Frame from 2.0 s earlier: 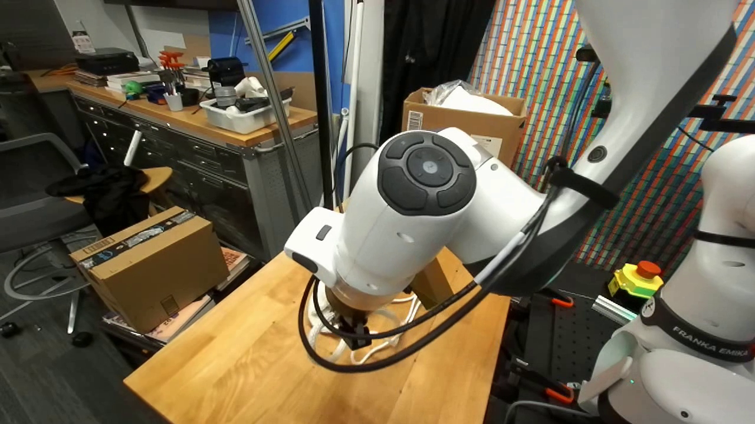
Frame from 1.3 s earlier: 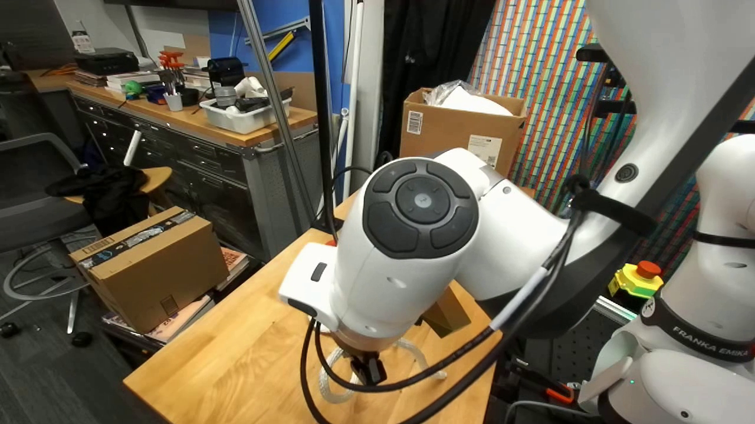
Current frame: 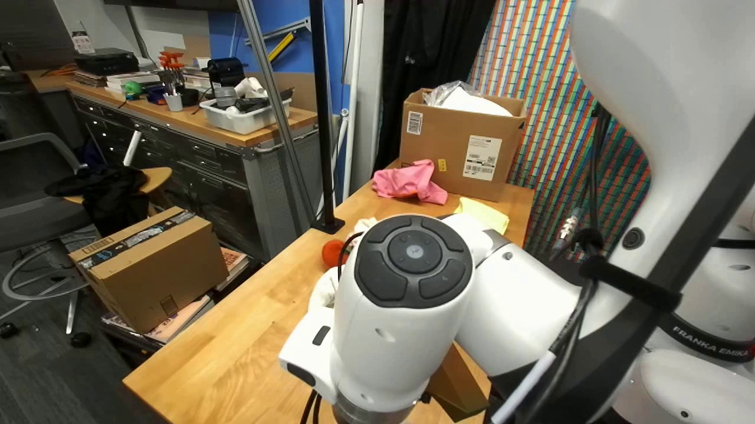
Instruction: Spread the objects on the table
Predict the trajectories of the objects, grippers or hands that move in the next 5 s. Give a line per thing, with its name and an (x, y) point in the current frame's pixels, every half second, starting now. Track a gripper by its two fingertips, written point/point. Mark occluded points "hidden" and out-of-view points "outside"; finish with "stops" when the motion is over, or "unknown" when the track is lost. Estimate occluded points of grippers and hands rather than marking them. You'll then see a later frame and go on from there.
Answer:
gripper: outside (342, 401)/(343, 408) (339, 392)/(343, 422) (336, 351)/(346, 408) (353, 284)/(363, 330) (357, 261)/(364, 300) (356, 268)/(361, 307) (352, 284)/(356, 322) (344, 283)/(346, 314) (347, 291)/(348, 302) (347, 296)/(348, 301)

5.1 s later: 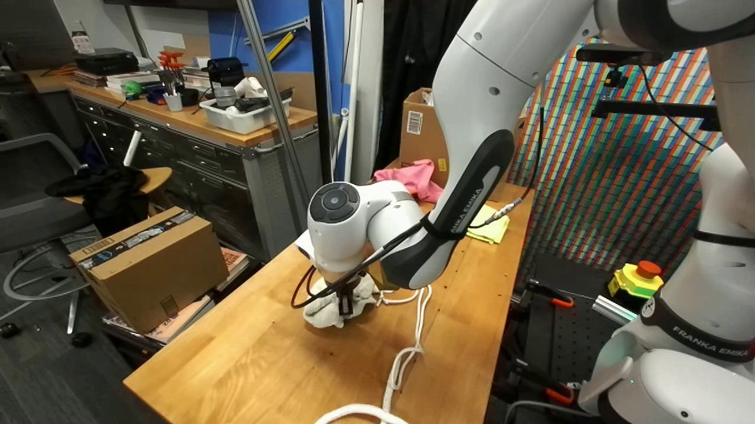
off-white towel: (337, 302) (314, 308) (282, 321) (250, 338) (227, 357) (216, 363) (206, 367) stops
gripper: (345, 297)/(345, 302) (318, 298)/(318, 303) (276, 295)/(276, 301) (238, 317)/(238, 324) (201, 342)/(200, 350) (187, 340)/(186, 348) (199, 316)/(194, 340) (213, 298)/(203, 349) (229, 279)/(219, 327) (262, 245)/(253, 283) (304, 236)/(296, 267)

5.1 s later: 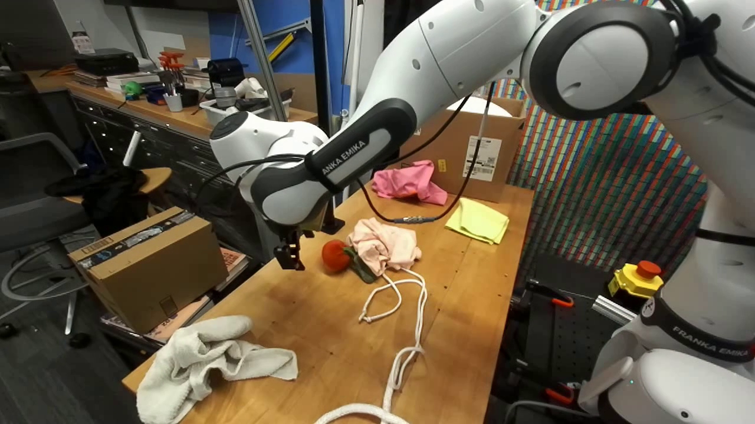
peach cloth: (385, 245) (385, 245) (385, 245) (385, 245) (385, 245) (385, 245) (385, 245) (385, 244) (388, 234) (390, 228) (390, 228)
gripper: (311, 236)/(302, 267) (334, 245)/(325, 276) (376, 244)/(368, 273) (398, 225)/(390, 253) (396, 222)/(388, 250) (396, 225)/(387, 251) (393, 234)/(382, 258) (396, 234)/(385, 257) (404, 225)/(393, 246) (414, 217)/(402, 238) (412, 215)/(401, 236)

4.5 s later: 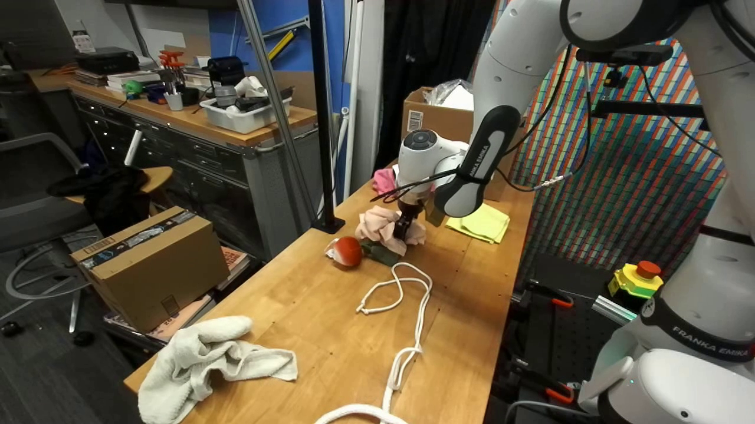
gripper: (414, 218)/(402, 238) (413, 216)/(401, 237) (401, 210)/(392, 236) (384, 221)/(379, 251) (364, 230)/(363, 264) (345, 231)/(345, 265) (336, 229)/(336, 262) (338, 229)/(338, 259) (342, 227)/(341, 256) (346, 229)/(345, 256) (347, 239)/(347, 251)

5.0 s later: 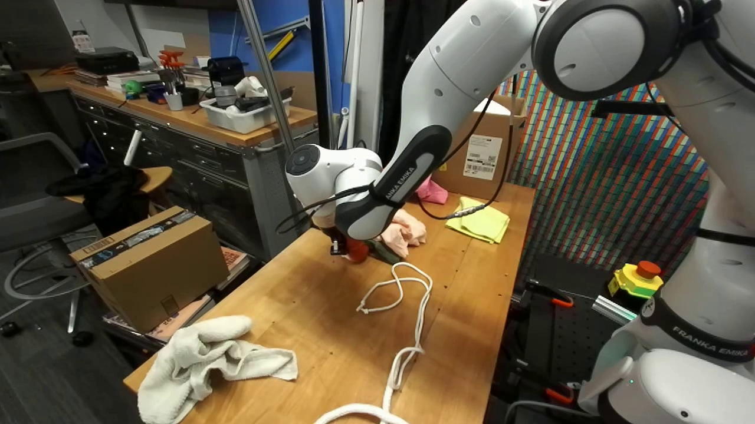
red plush radish with green leaves: (367, 249) (365, 251) (355, 261) (347, 259) (355, 244) (363, 230) (347, 230) (334, 238) (326, 260) (320, 277) (322, 281)
gripper: (347, 239)/(347, 251) (344, 248)/(344, 251) (334, 258)/(334, 261) (319, 257)/(319, 260) (339, 227)/(338, 230) (349, 220)/(348, 223) (329, 213)/(327, 215) (322, 220)/(320, 223) (305, 246)/(303, 249) (296, 264)/(294, 267) (300, 267)/(292, 278)

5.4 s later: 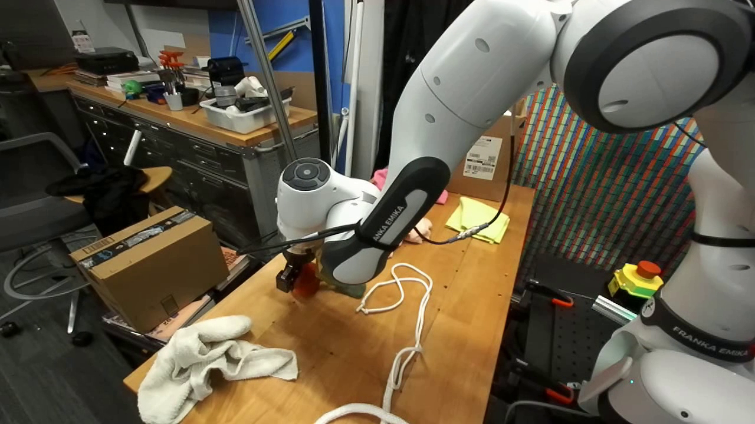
gripper: (306, 262)/(291, 287) (319, 255)/(305, 286) (349, 260)/(338, 292) (375, 268)/(365, 298) (391, 272)/(381, 300) (405, 278)/(395, 306) (417, 280)/(407, 306) (429, 277)/(419, 303) (444, 268)/(432, 291) (456, 260)/(442, 282) (445, 260)/(431, 281)

